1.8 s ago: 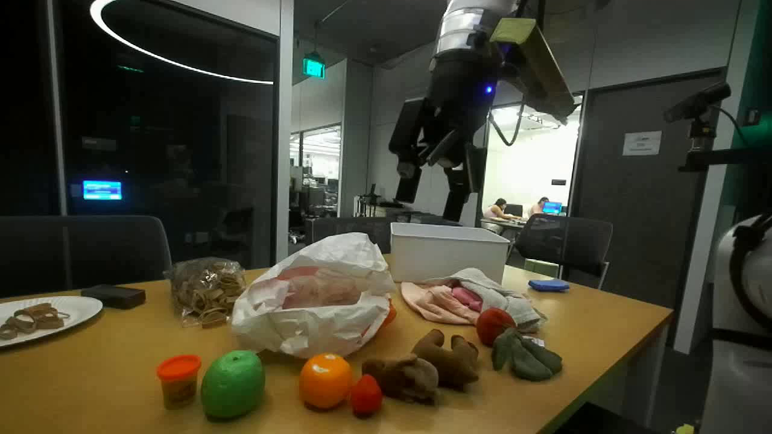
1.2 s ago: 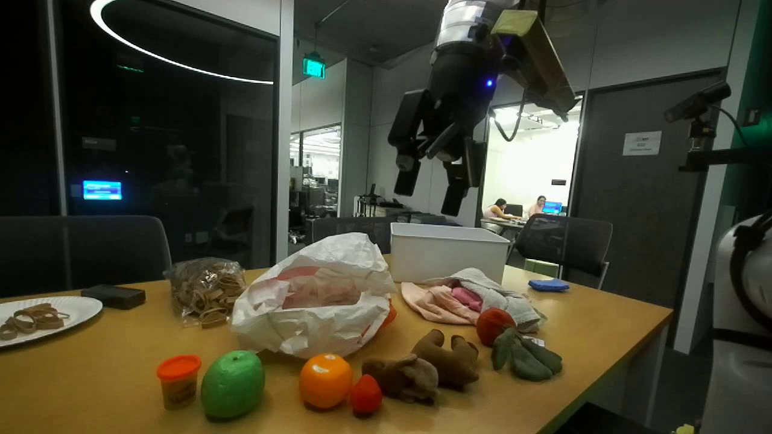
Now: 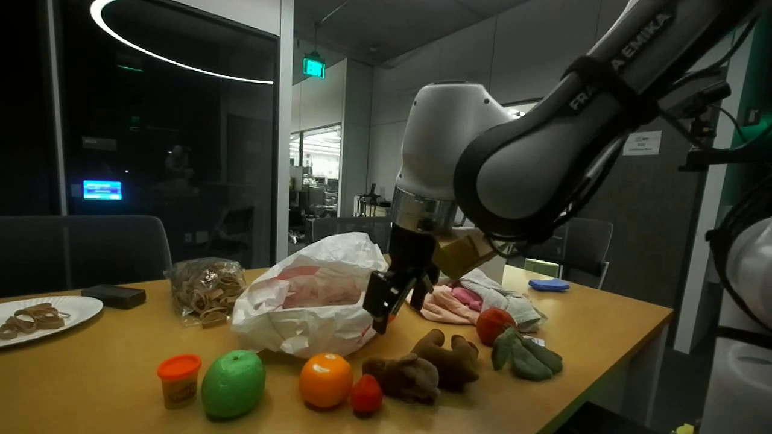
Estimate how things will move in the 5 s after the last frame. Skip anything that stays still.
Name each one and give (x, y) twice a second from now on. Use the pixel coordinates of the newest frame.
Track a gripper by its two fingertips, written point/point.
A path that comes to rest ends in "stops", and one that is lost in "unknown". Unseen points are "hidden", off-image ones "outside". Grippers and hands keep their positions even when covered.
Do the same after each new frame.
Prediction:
brown plush animal: (422, 368) (422, 368) (422, 368) (424, 368) (426, 367) (416, 337) (378, 272) (317, 245) (276, 265) (290, 286) (295, 295)
gripper: (413, 308)/(380, 330) (446, 323)/(415, 348) (447, 329)/(415, 352) (449, 345)/(419, 364) (437, 359)/(425, 365) (425, 344)/(421, 345) (391, 252)/(387, 253) (329, 241)/(324, 241) (286, 267)/(280, 267) (302, 282)/(296, 282) (315, 290)/(310, 291)

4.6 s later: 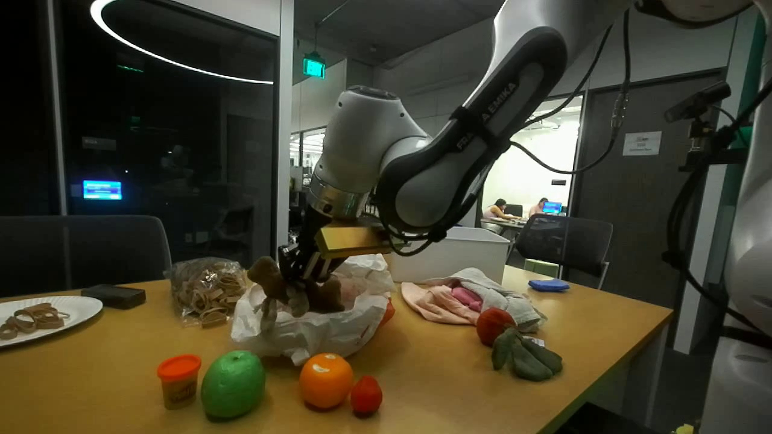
brown plush animal: (294, 291) (296, 297) (297, 303) stops
gripper: (306, 287)/(300, 288) (316, 288)/(312, 290) (329, 303)/(311, 309) (331, 277)/(290, 284) (307, 330)/(255, 343) (309, 267)/(256, 276) (368, 297)/(329, 318) (376, 339)/(339, 369) (357, 353)/(321, 386) (346, 356)/(310, 390) (335, 370)/(304, 400)

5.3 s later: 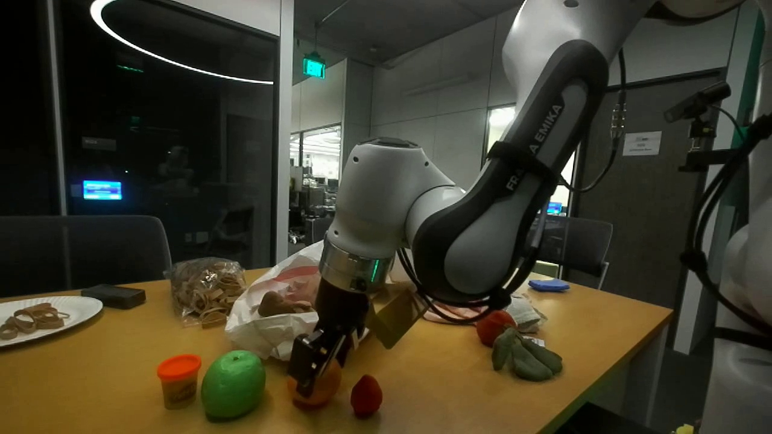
orange fruit: (314, 379) (303, 319) (293, 259) (300, 273) (296, 288) (292, 294) (292, 293) (292, 293) hidden hidden hidden
gripper: (334, 365)/(304, 393) (316, 314)/(283, 332) (313, 257)/(280, 268) (318, 267)/(287, 285) (322, 280)/(286, 305) (317, 278)/(278, 300) (314, 278)/(270, 297) (287, 339)/(231, 366) (280, 326)/(225, 359) (277, 340)/(225, 381) (275, 355)/(223, 399)

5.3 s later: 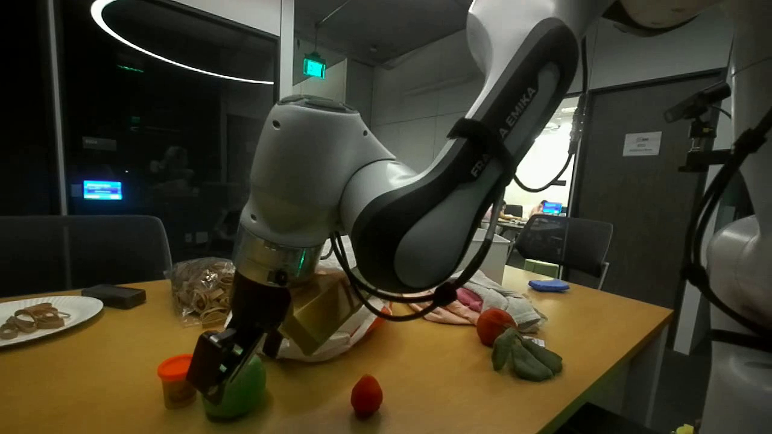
green fruit: (234, 385) (232, 384) (218, 370) (255, 332) (291, 294) (321, 282) (323, 288) (337, 290) stops
gripper: (265, 355)/(213, 399) (251, 359)/(201, 399) (236, 350)/(190, 383) (258, 242)/(218, 257) (317, 241)/(288, 261) (336, 264)/(310, 287) (341, 267)/(312, 294) (338, 234)/(308, 259) (329, 233)/(294, 256) (331, 237)/(297, 260) (379, 252)/(349, 275)

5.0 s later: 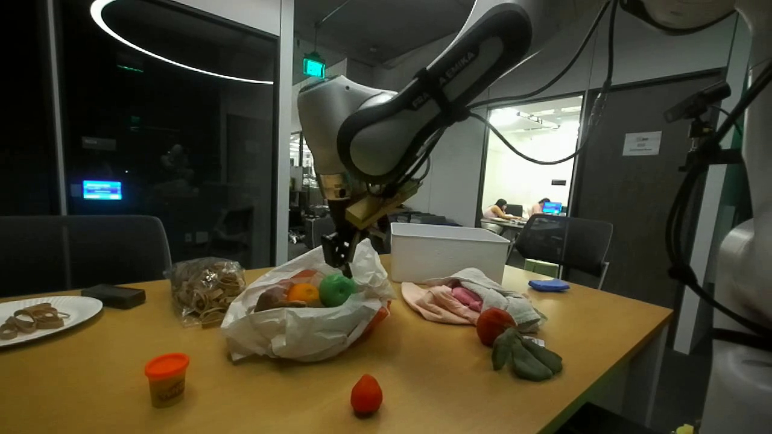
red toy strawberry: (365, 395) (365, 395) (365, 395) (365, 395) (365, 395) (365, 395) (365, 395) (360, 382) (351, 364) (338, 335) (307, 288)
gripper: (379, 252)/(349, 275) (395, 260)/(367, 273) (397, 263)/(370, 270) (408, 278)/(382, 286) (423, 309)/(405, 317) (396, 328)/(380, 343) (377, 364)/(359, 393) (375, 388)/(357, 421) (368, 400)/(359, 420) (345, 335)/(335, 350) (312, 282)/(299, 295)

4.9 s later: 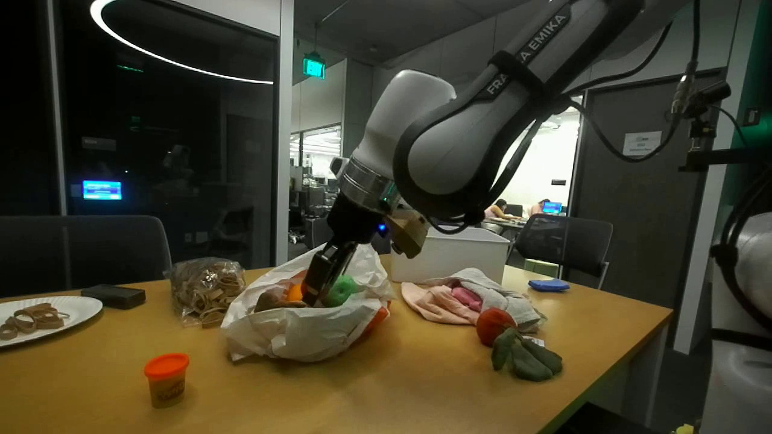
red toy strawberry: (312, 288) (292, 287) (288, 303) hidden hidden hidden hidden hidden hidden hidden hidden
gripper: (321, 290)/(309, 303) (297, 283)/(284, 297) (300, 301)/(284, 319) (288, 280)/(262, 305) (278, 299)/(244, 323) (252, 325)/(209, 359) (253, 325)/(212, 370) (234, 351)/(186, 408) (232, 361)/(184, 421) (191, 361)/(129, 426) (170, 356)/(107, 416)

